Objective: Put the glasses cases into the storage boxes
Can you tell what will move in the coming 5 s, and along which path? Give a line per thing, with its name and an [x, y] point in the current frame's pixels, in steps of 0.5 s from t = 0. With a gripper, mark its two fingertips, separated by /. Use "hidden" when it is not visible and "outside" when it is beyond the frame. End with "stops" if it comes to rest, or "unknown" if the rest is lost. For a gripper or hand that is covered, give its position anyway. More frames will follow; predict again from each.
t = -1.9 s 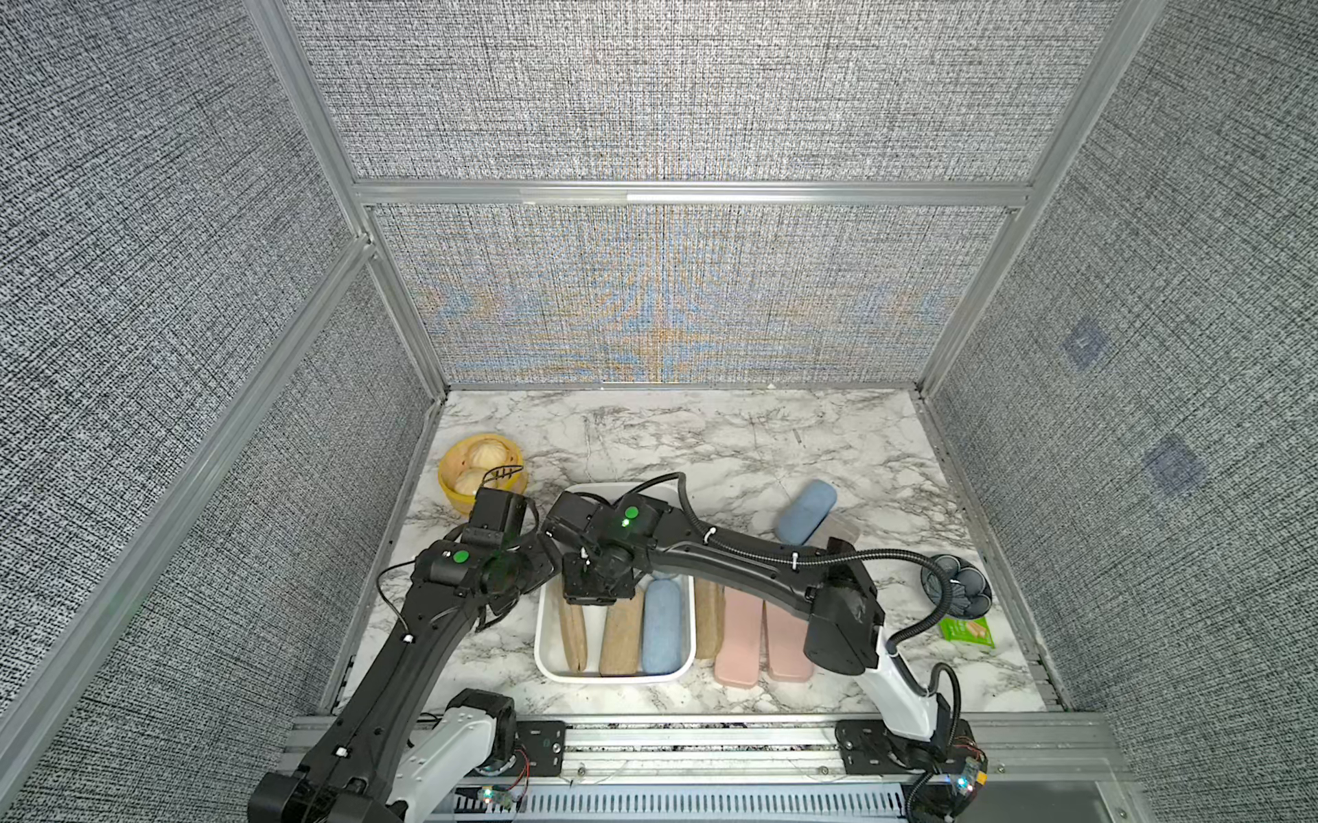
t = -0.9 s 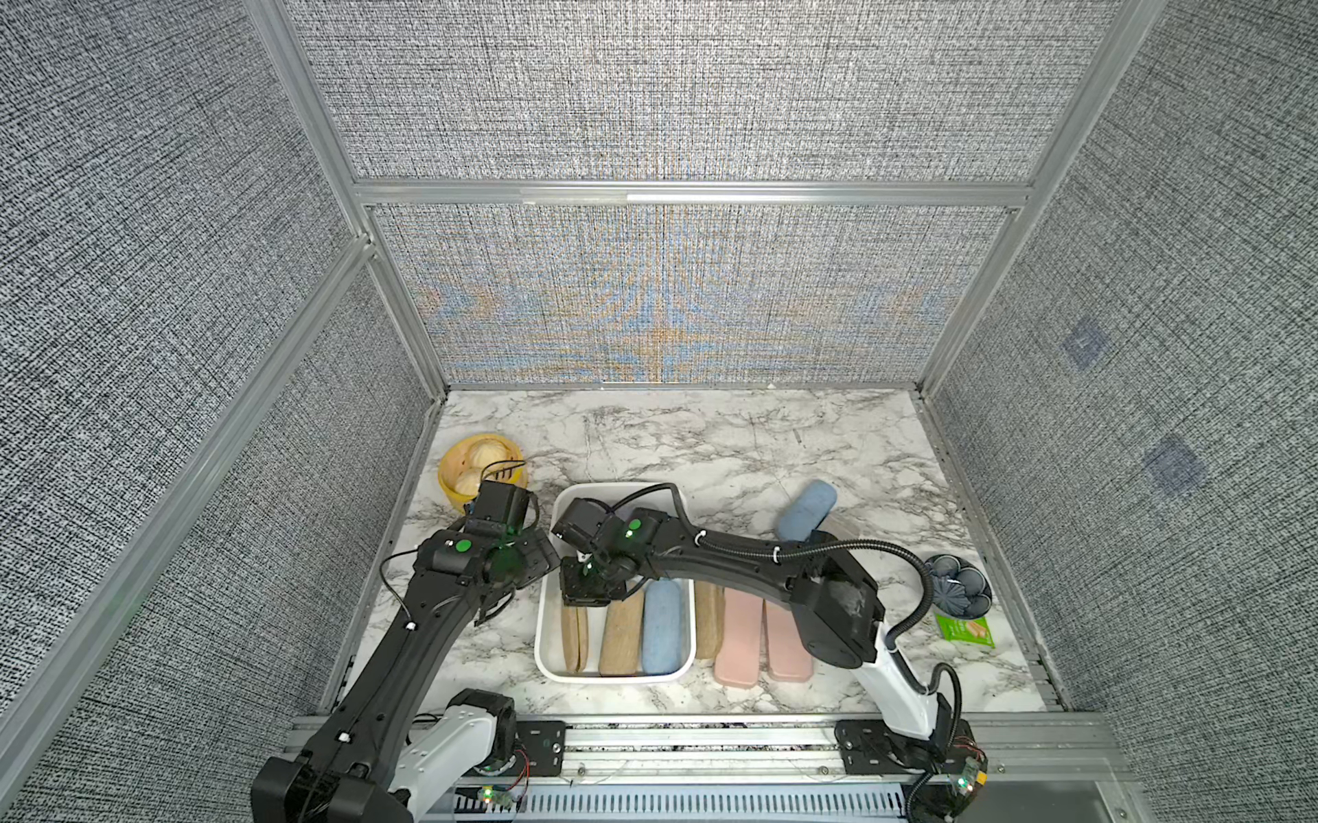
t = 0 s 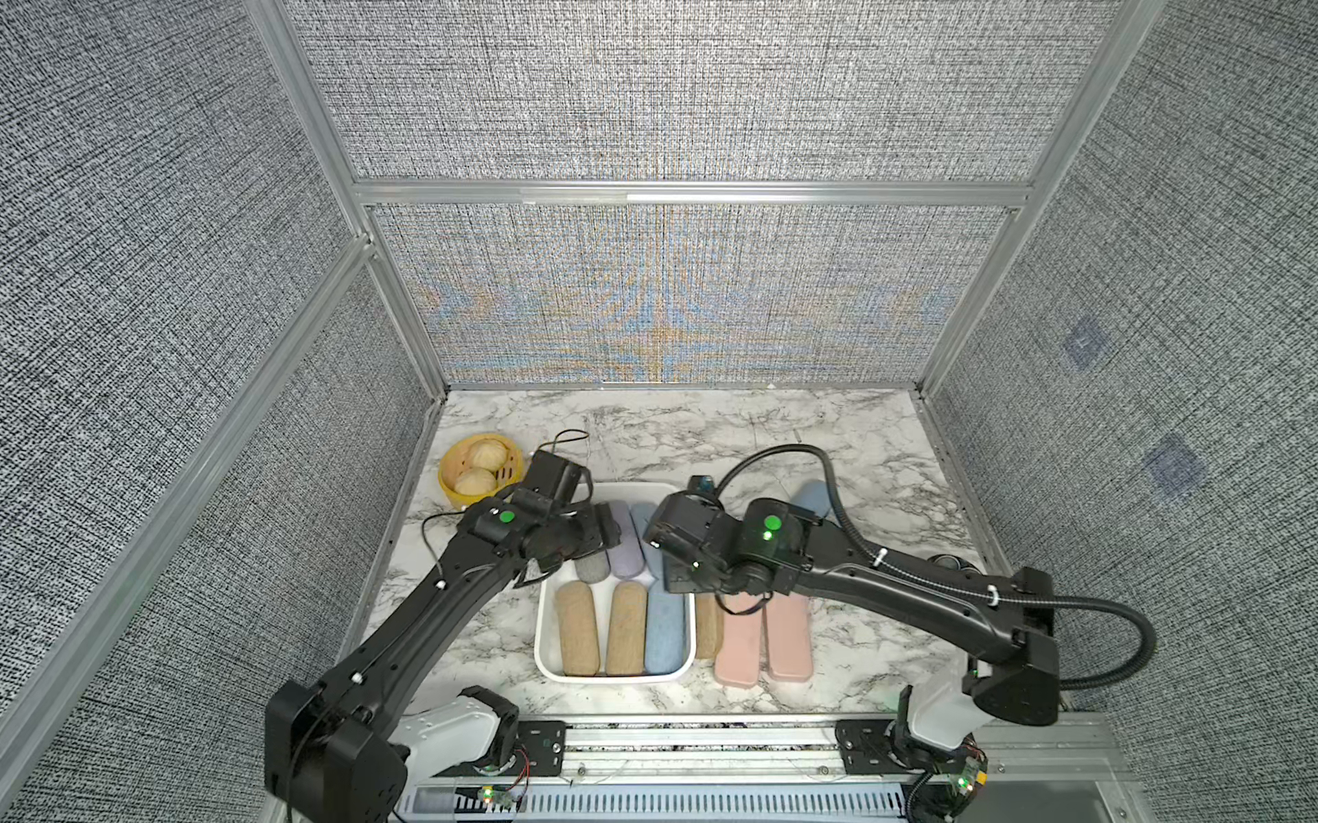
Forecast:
grey rectangular glasses case: hidden hidden [822, 553] [826, 559] [828, 556] hidden hidden [657, 535] stops
robot's left gripper: [574, 549]/[619, 531] [672, 525]/[715, 518] [625, 516]/[672, 511] [565, 541]/[614, 531] [561, 547]/[610, 537] [535, 559]/[584, 542] [526, 564]/[573, 543] [524, 568]/[571, 548] [528, 568]/[574, 549] [534, 554]/[580, 535] [538, 558]/[590, 538]
robot's right gripper: [668, 567]/[706, 566] [804, 569]/[859, 584] [795, 554]/[848, 571] [796, 566]/[839, 580] [807, 567]/[842, 578] [705, 533]/[743, 532] [630, 552]/[666, 547] [640, 558]/[674, 553] [634, 551]/[675, 546] [660, 524]/[709, 519] [746, 515]/[799, 520]

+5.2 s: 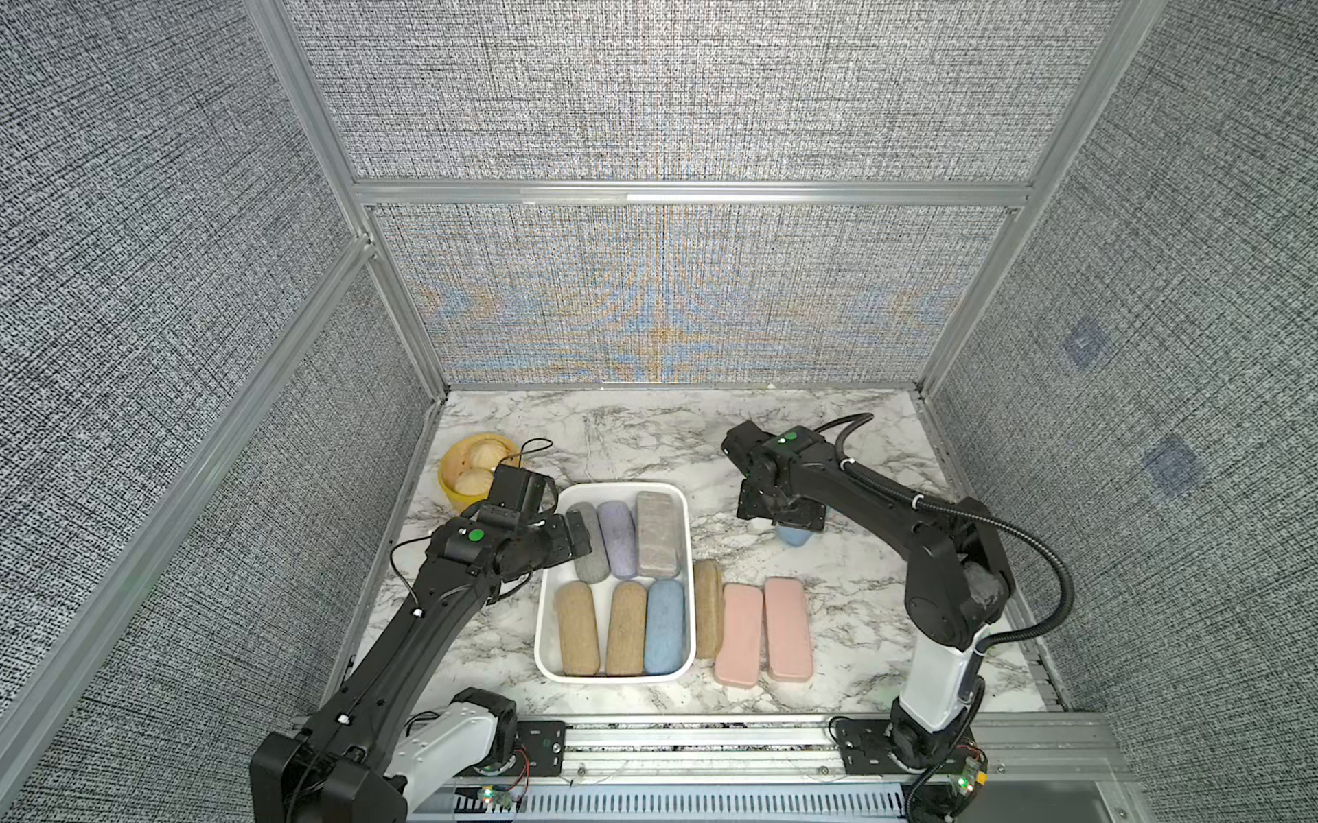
blue fabric glasses case: [805, 512] [805, 512] [804, 513] hidden hidden hidden hidden [618, 535] stops
robot's left gripper: [534, 555]/[587, 536] [541, 558]/[591, 541] [547, 558]/[594, 542] [548, 557]/[593, 541] [533, 563]/[579, 545] [522, 572]/[569, 552] [503, 584]/[551, 561] [512, 589]/[558, 567] [514, 581]/[559, 561] [534, 560]/[577, 542] [541, 571]/[582, 552]
robot's right gripper: [758, 514]/[809, 523] [770, 510]/[817, 524] [779, 524]/[817, 538] [780, 519]/[810, 529] [704, 515]/[739, 516] [605, 540]/[640, 536] [601, 549]/[635, 546] [600, 544]/[635, 542] [595, 532]/[638, 530] [669, 542]/[714, 538] [704, 572]/[740, 574]

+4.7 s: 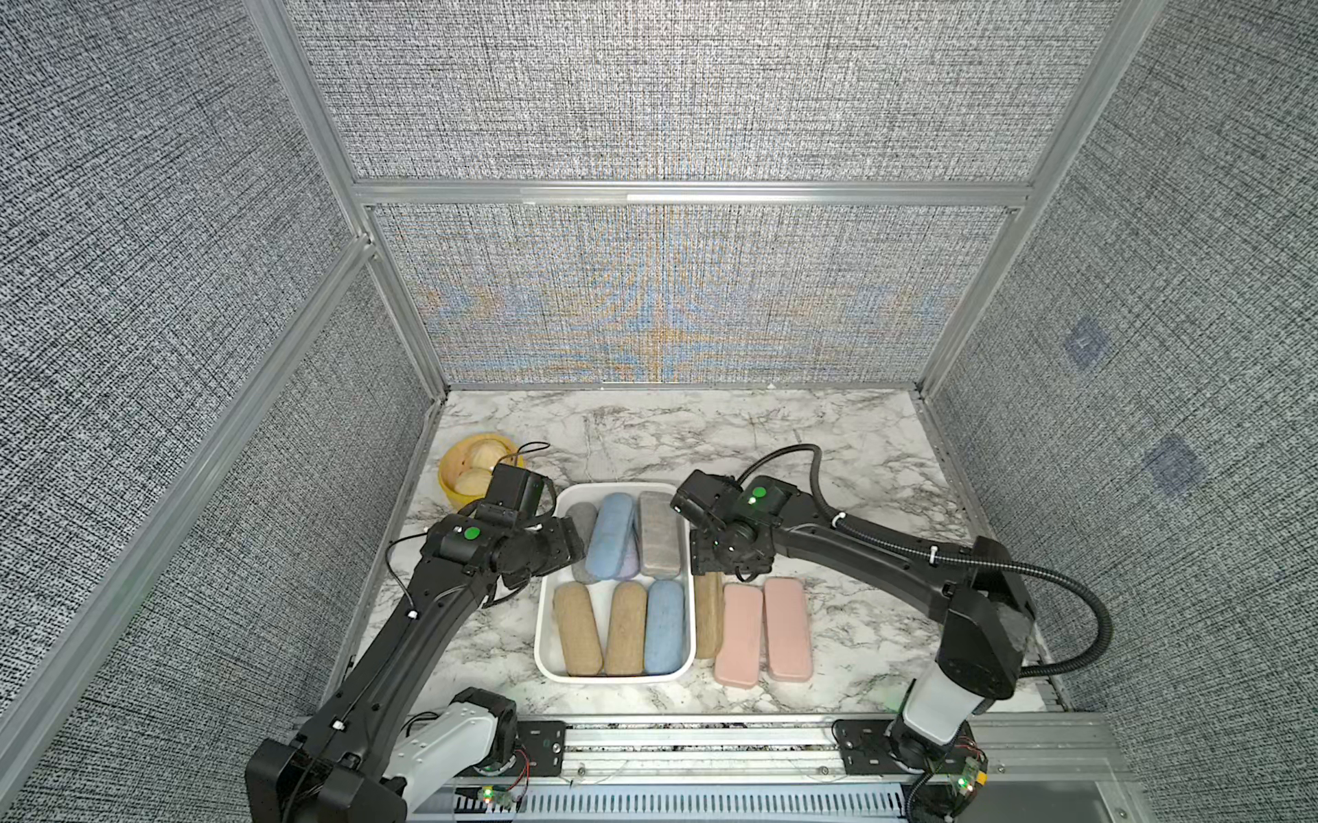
tan fabric glasses case: [708, 609] [708, 609] [708, 605] [715, 601] [709, 568] [701, 544] [683, 556] [660, 560] [638, 564] [623, 571] [622, 576]
robot's left gripper: [540, 564]/[582, 545] [545, 573]/[585, 554] [549, 575]/[589, 556] [561, 567]/[599, 548] [590, 544]/[626, 529] [639, 519]/[680, 529] [680, 517]/[717, 560] [686, 533]/[711, 560] [666, 526]/[694, 547] [571, 496]/[602, 502] [593, 551]/[644, 562]
robot's right gripper: [700, 562]/[743, 561] [699, 569]/[727, 573] [698, 569]/[710, 571] [717, 558]/[729, 560] [722, 536]/[733, 537] [713, 514]/[725, 514] [699, 524]/[710, 524] [697, 527]/[708, 527] [713, 510]/[751, 513] [758, 532]/[800, 539] [771, 552]/[814, 559]

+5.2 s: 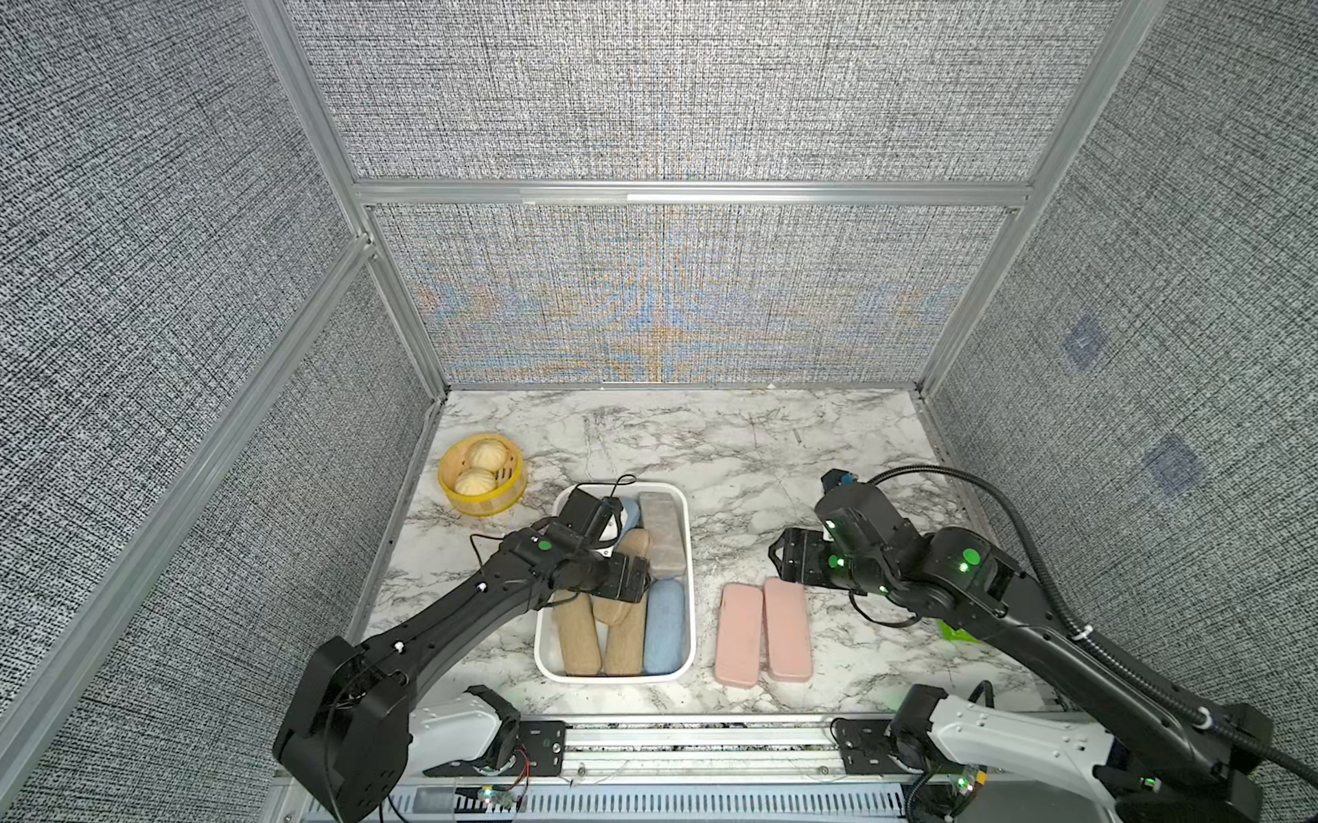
tan fabric glasses case: [622, 576] [624, 576] [626, 547] [577, 526] [574, 520] [580, 526] [587, 532] stops
robot's left gripper: [599, 575]/[648, 583] [613, 585]/[641, 589] [611, 560]/[643, 565] [547, 523]/[580, 532] [552, 519]/[582, 530] [572, 529]/[604, 535] [558, 522]/[611, 528] [542, 497]/[600, 497] [526, 511]/[585, 508] [508, 544]/[567, 535] [506, 556]/[564, 543]
robot's right gripper: [769, 552]/[812, 558] [770, 553]/[812, 559] [773, 546]/[815, 552] [781, 546]/[822, 552] [802, 554]/[842, 561] [798, 555]/[838, 562] [790, 559]/[837, 567] [769, 576]/[824, 581] [769, 622]/[813, 625] stops

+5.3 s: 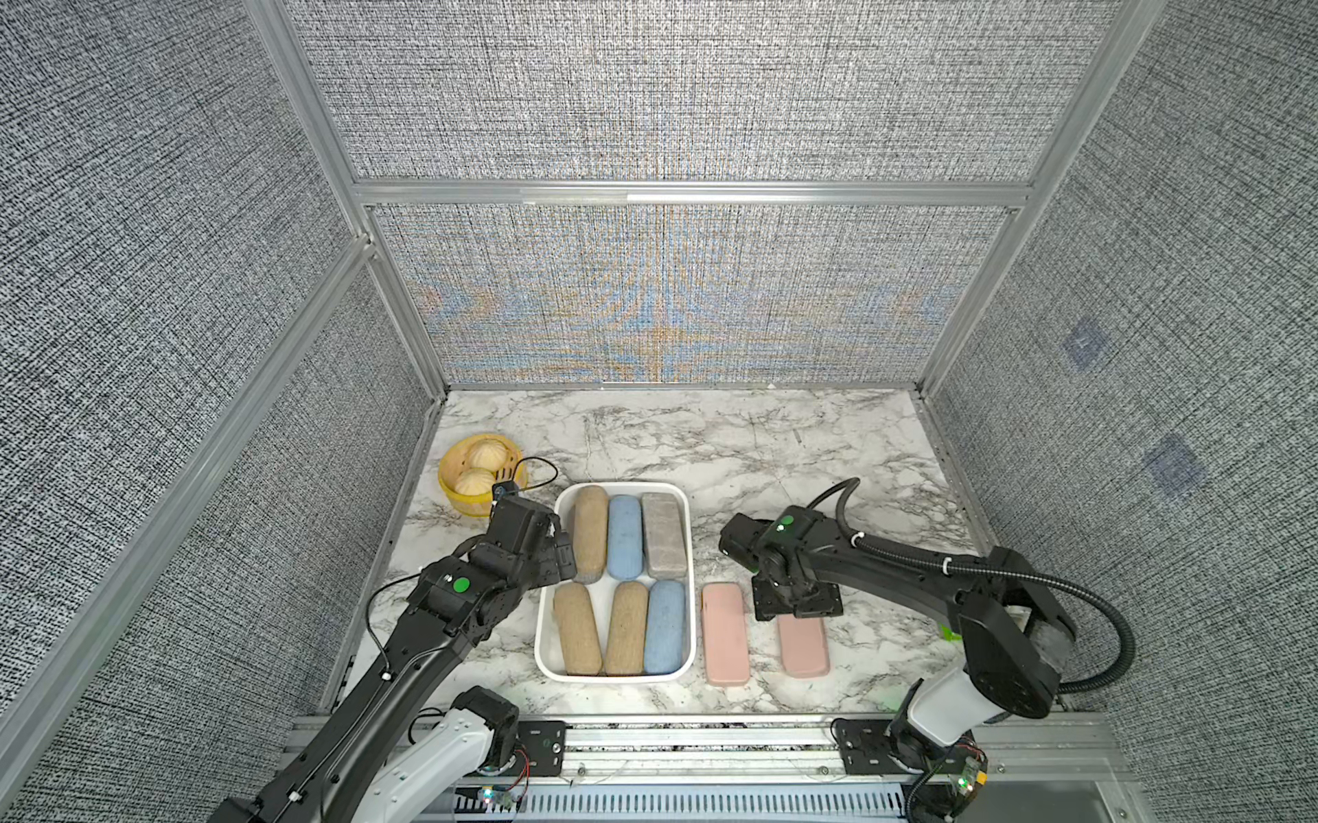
pink glasses case: [799, 625] [811, 628] [809, 625] [728, 620] [647, 615] stops
robot's left gripper: [506, 560]/[564, 546] [510, 563]/[567, 549] [515, 568]/[570, 554] [515, 565]/[568, 548] [510, 566]/[563, 547] [509, 572]/[562, 552] [515, 580]/[566, 560] [521, 568]/[571, 551] [549, 562]/[580, 549] [530, 574]/[561, 560] [532, 582]/[565, 568]
robot's right gripper: [775, 612]/[825, 609] [784, 629]/[835, 629] [785, 627]/[825, 631] [698, 591]/[738, 590] [619, 614]/[660, 616] [625, 619]/[664, 622] [629, 623]/[668, 623] [627, 604]/[676, 601] [621, 580]/[629, 579] [608, 559]/[612, 558] [611, 533]/[617, 532]

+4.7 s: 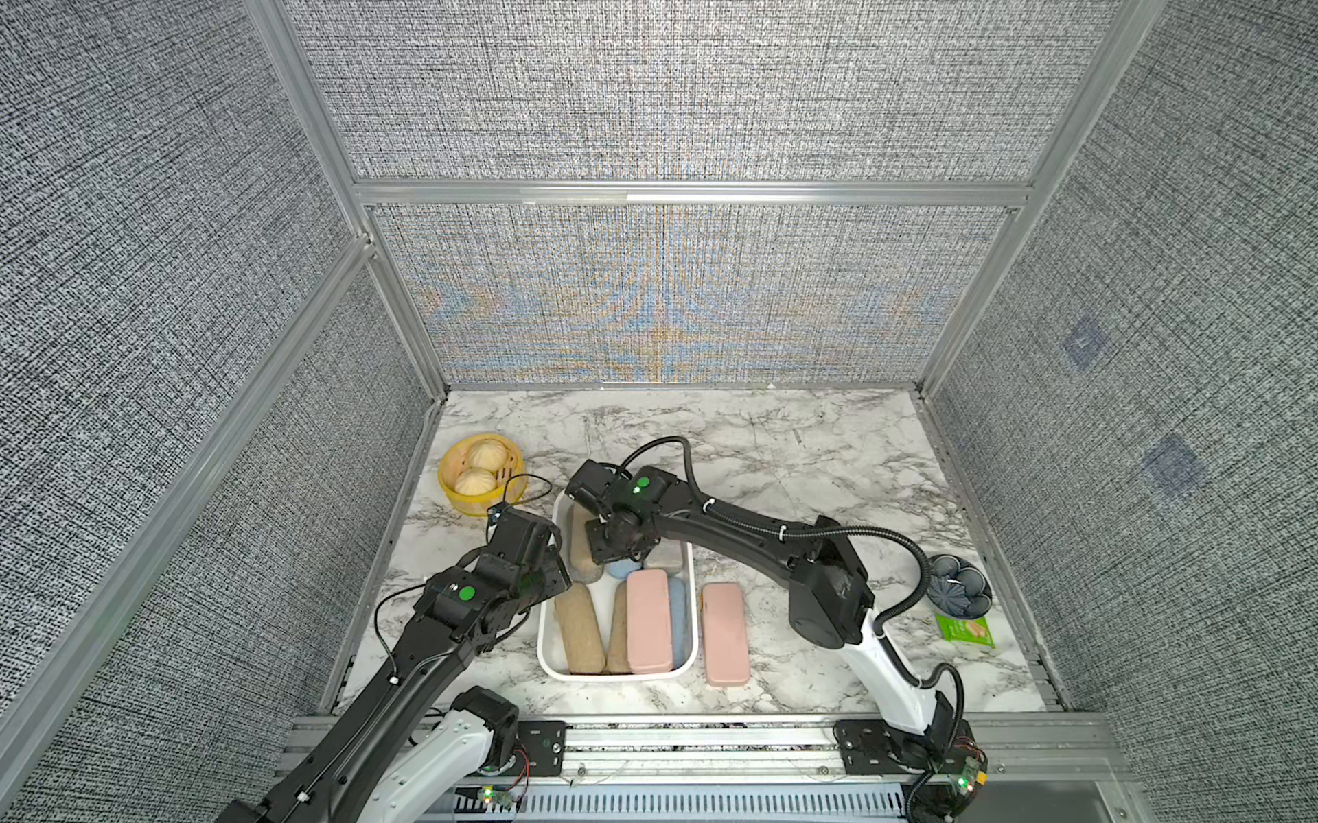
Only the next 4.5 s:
pink glasses case: [725, 634] [725, 634] [725, 634] [725, 634] [725, 634] [736, 637] [747, 640] [742, 641] [674, 638] [606, 635]
robot's left gripper: [530, 579]/[561, 565] [538, 580]/[575, 565] [636, 557]/[682, 554] [721, 590]/[774, 602] [711, 610]/[767, 615] [707, 602]/[762, 606] [712, 618]/[759, 619] [736, 625]/[771, 625] [763, 583]/[806, 588] [584, 600]/[627, 599]
robot's right gripper: [609, 550]/[613, 549] [610, 521]/[624, 518] [720, 517]/[763, 515] [823, 571]/[875, 587] [851, 600]/[906, 621] [865, 619]/[922, 641] [887, 619]/[944, 645] [907, 624]/[959, 649] [922, 596]/[973, 623] [873, 585]/[924, 602]

